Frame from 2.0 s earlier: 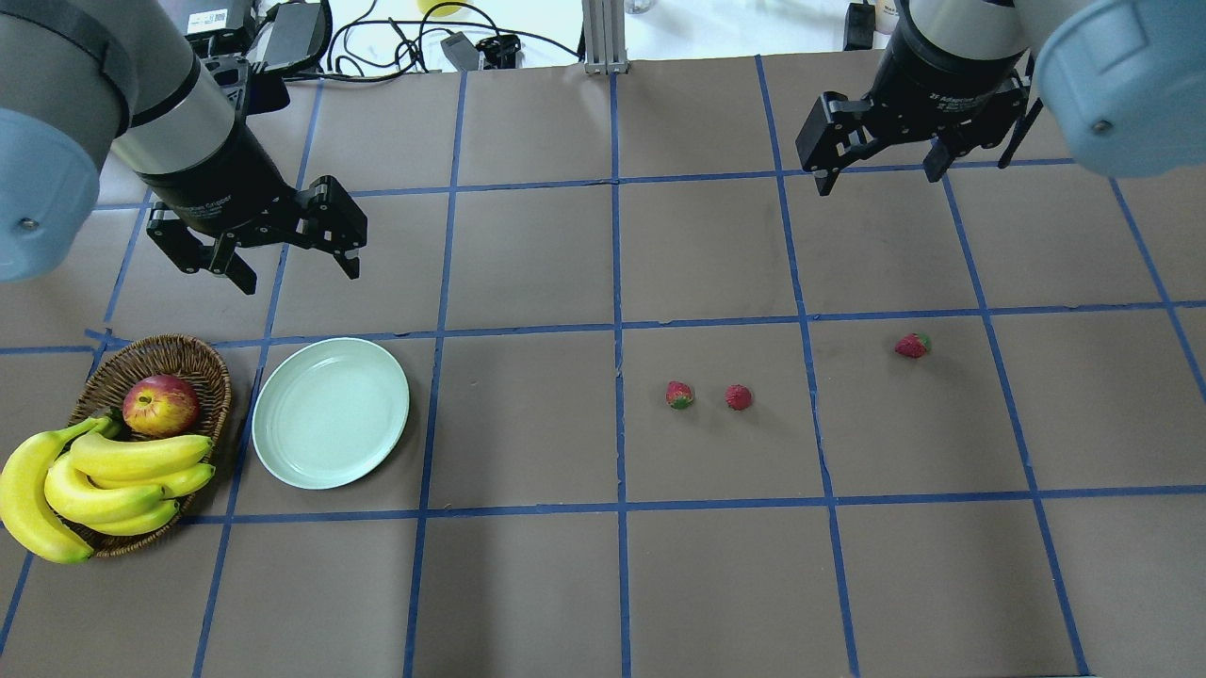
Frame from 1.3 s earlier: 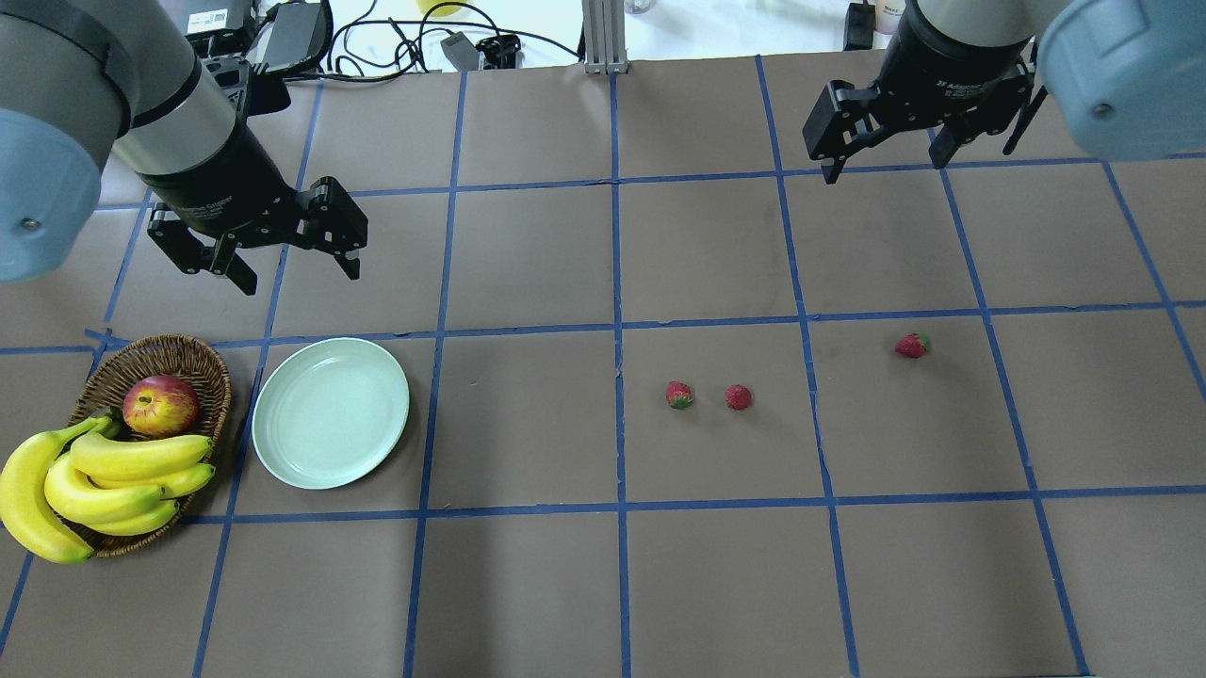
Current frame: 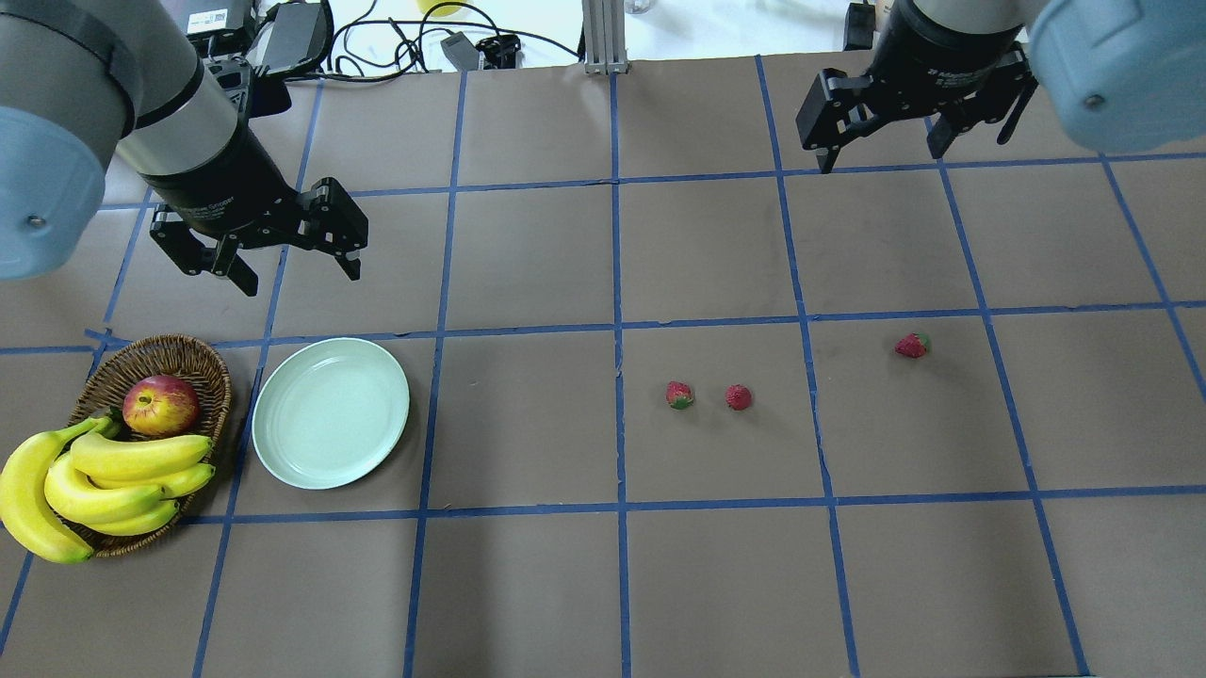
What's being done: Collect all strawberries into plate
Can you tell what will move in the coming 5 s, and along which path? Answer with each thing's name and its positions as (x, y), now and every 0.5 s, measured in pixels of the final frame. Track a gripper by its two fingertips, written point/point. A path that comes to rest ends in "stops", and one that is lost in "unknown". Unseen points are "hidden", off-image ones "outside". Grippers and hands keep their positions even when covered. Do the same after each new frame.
red strawberry: (678, 395) (678, 395) (678, 395) (678, 395) (678, 395) (678, 395) (659, 385) (600, 369) (543, 394) (541, 405) (541, 405)
robot's right gripper: (824, 164)/(925, 151) (688, 197)/(771, 195) (636, 300)/(708, 300) (637, 363)/(699, 364) (642, 387)/(699, 389) (648, 392)/(702, 394) (661, 391)/(685, 391) (577, 366)/(602, 369) (531, 395)/(555, 399) (522, 378)/(566, 386) (616, 297)/(688, 305)

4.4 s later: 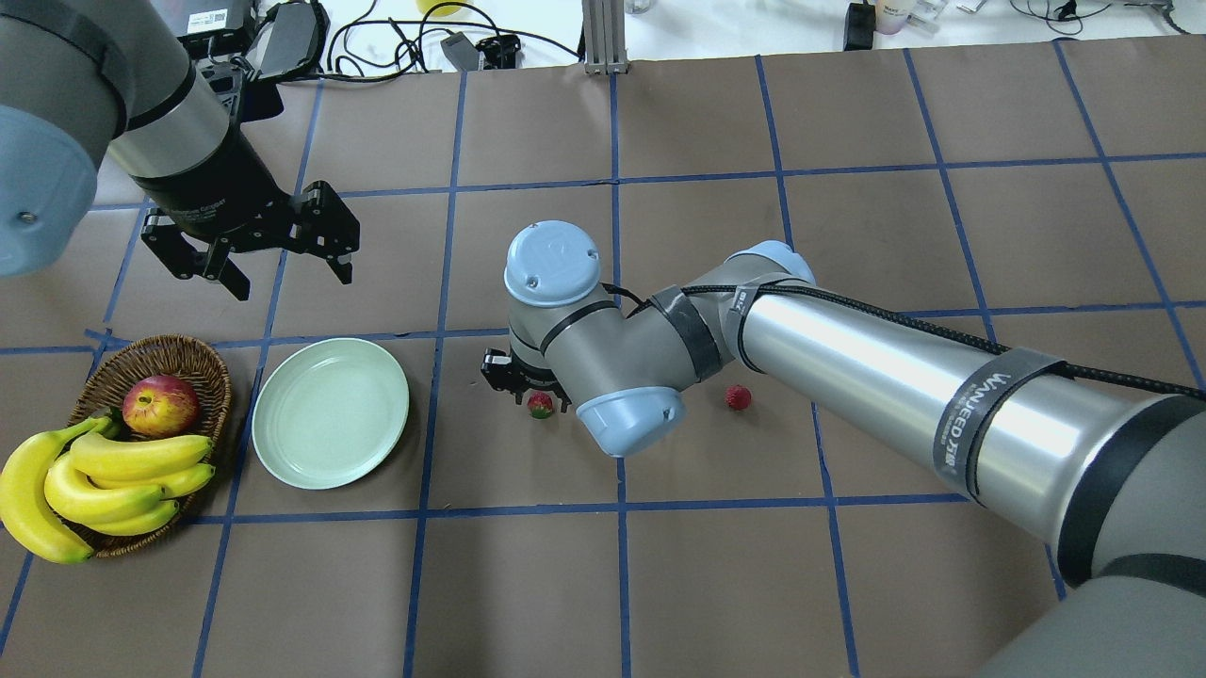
red strawberry: (739, 397) (739, 397) (739, 397) (739, 397) (739, 397) (739, 397) (705, 373) hidden hidden hidden (575, 401)
robot's left gripper: (252, 294)/(346, 277) (256, 295)/(350, 279) (228, 302)/(327, 290) (212, 312)/(312, 302) (214, 313)/(314, 302) (214, 309)/(314, 298) (222, 281)/(322, 270) (239, 269)/(337, 257) stops
robot's right gripper: (528, 396)/(559, 401) (576, 305)/(648, 316) (703, 339)/(774, 339) (716, 381)/(785, 384) (718, 404)/(776, 408) (726, 404)/(749, 405) (688, 380)/(711, 381) (570, 405)/(594, 409) (560, 431)/(583, 433) (538, 414)/(596, 421) (646, 329)/(720, 337)

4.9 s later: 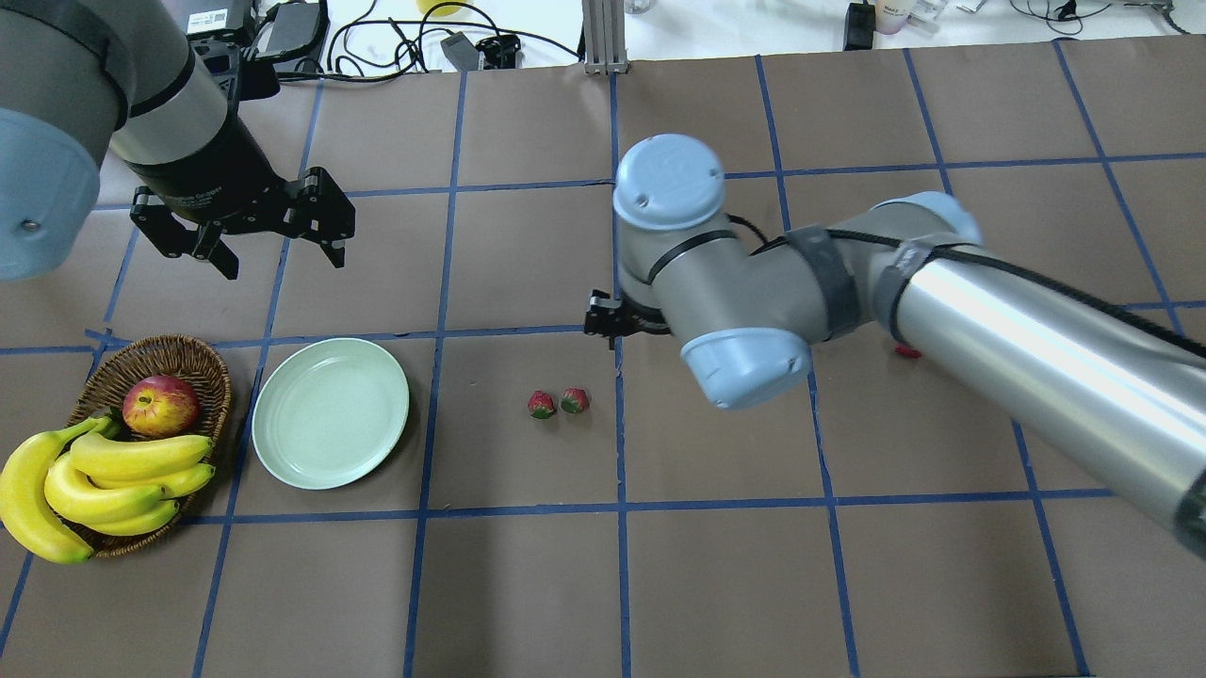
red strawberry: (912, 347) (912, 347) (912, 347) (912, 347) (912, 347) (912, 348) (895, 330) (792, 334) (667, 343) (542, 353) (505, 367)
robot's right gripper: (617, 340)/(690, 349) (836, 294)/(913, 290) (895, 337)/(965, 334) (878, 346)/(945, 344) (875, 345)/(937, 343) (892, 351)/(922, 349) (888, 337)/(917, 333) (745, 321)/(775, 321) (593, 346)/(621, 353) (505, 349)/(531, 361) (493, 366)/(518, 380)

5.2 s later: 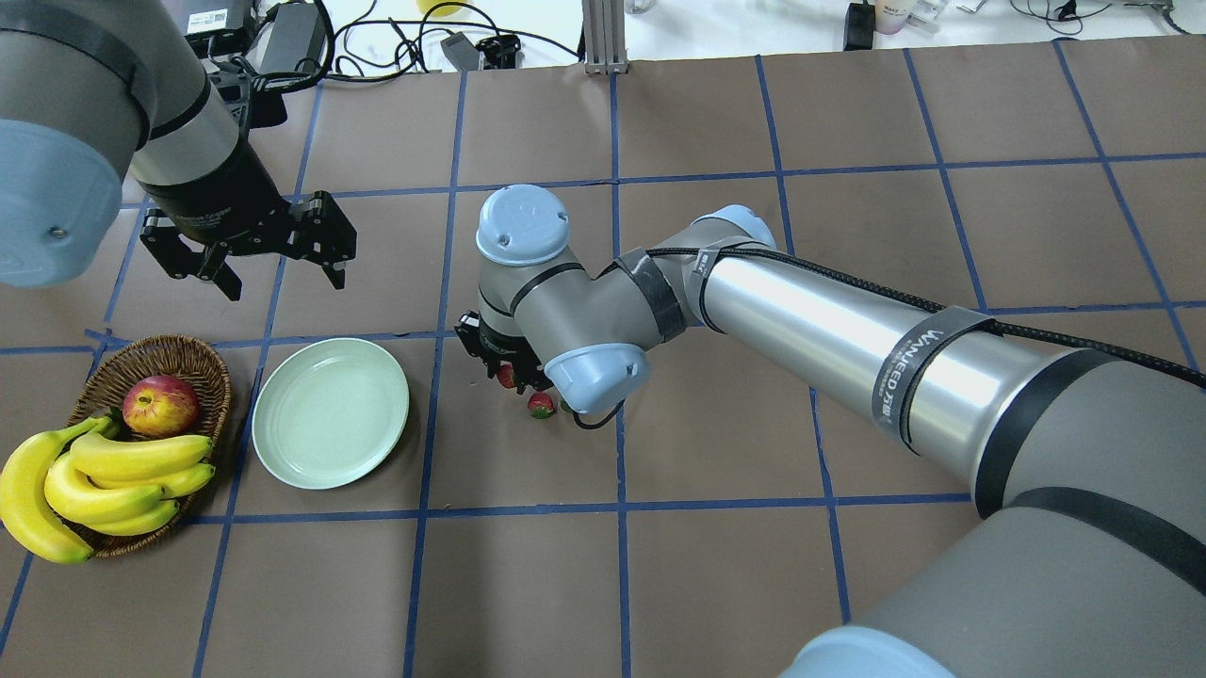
red strawberry: (507, 375) (505, 376) (505, 377) (505, 377) (505, 377) (505, 377) (505, 377) (506, 376) (500, 361) (460, 339) (372, 360)
robot's left gripper: (243, 294)/(338, 282) (245, 301)/(339, 290) (268, 308)/(358, 296) (347, 320)/(426, 293) (425, 336)/(492, 305) (455, 355)/(517, 325) (469, 376)/(526, 349) (484, 390)/(533, 365) (498, 373)/(519, 362) (456, 338)/(479, 330) (349, 357)/(376, 354)
robot's right gripper: (497, 371)/(522, 385) (493, 340)/(550, 370) (601, 276)/(672, 302) (770, 209)/(857, 218) (802, 145)/(903, 142) (830, 140)/(932, 120) (833, 157)/(933, 139) (832, 179)/(928, 159) stops

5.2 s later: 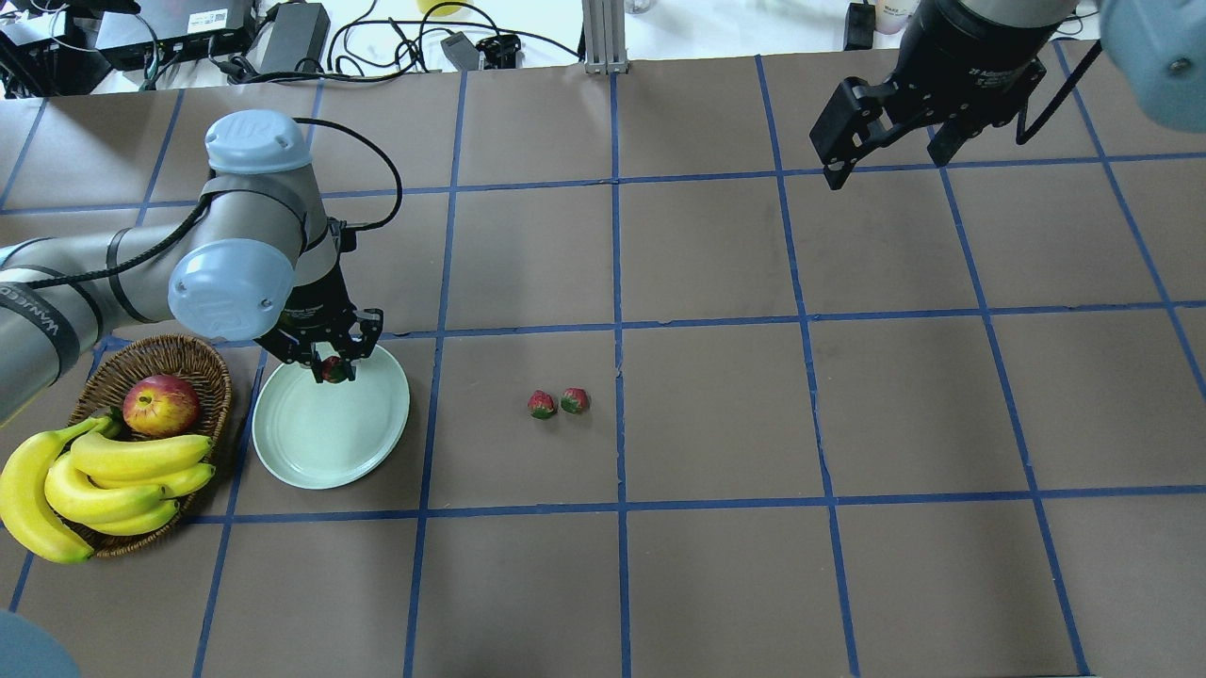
red strawberry: (541, 405) (541, 405) (541, 405) (541, 405) (540, 406) (538, 407) (536, 408) (520, 394) (481, 362) (396, 370) (335, 388)
red strawberry: (334, 369) (331, 388) (331, 411) (334, 442) (335, 454) stops
robot's left gripper: (323, 377)/(350, 375) (303, 396)/(328, 393) (290, 375)/(343, 369) (355, 336)/(427, 325) (468, 348)/(535, 337) (491, 389)/(554, 379) (503, 403)/(553, 395) (532, 406)/(553, 401) (477, 362)/(498, 357) (340, 351)/(363, 349) (323, 390)/(345, 387)

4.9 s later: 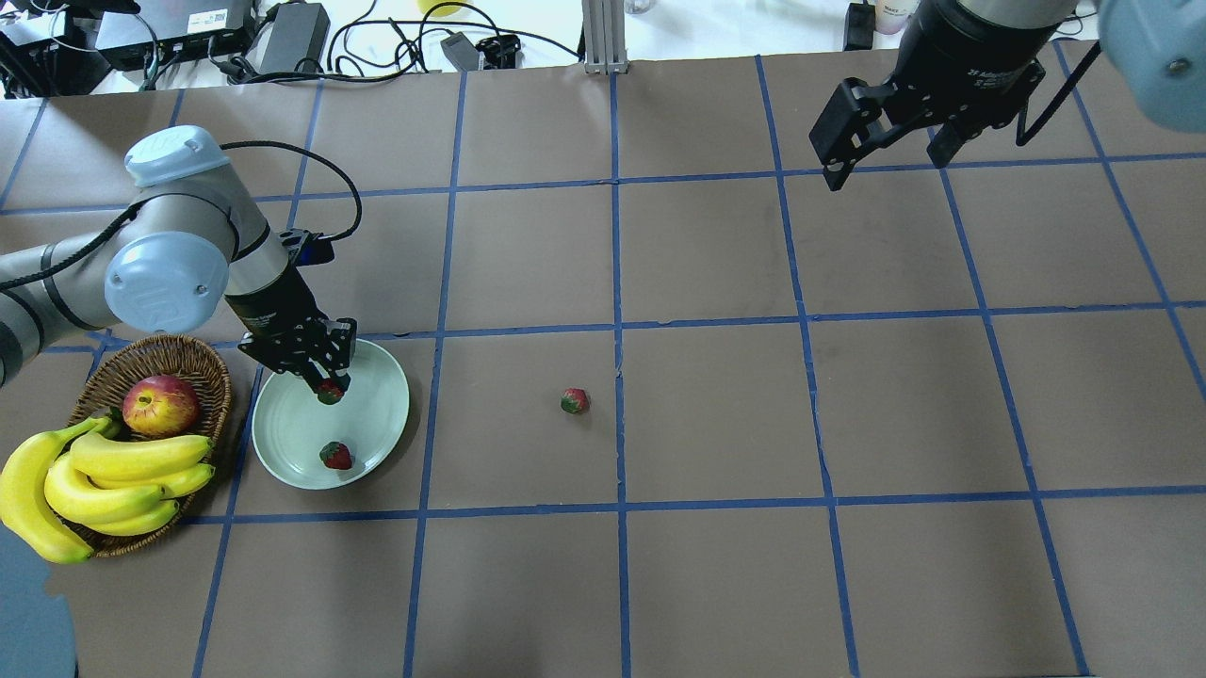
red strawberry: (330, 390) (370, 375) (367, 381) (357, 391) stops
red strawberry: (575, 401) (575, 401) (575, 401) (575, 401) (576, 402) (580, 403) (509, 373) (431, 340) (355, 338) (312, 365) (301, 371)
robot's left gripper: (323, 387)/(344, 385) (305, 379)/(361, 372) (390, 343)/(457, 328) (507, 354)/(572, 344) (546, 395)/(603, 392) (562, 407)/(606, 405) (570, 393)/(592, 392) (480, 337)/(503, 333) (331, 342)/(354, 339) (313, 391)/(338, 387) (278, 380)/(343, 374)

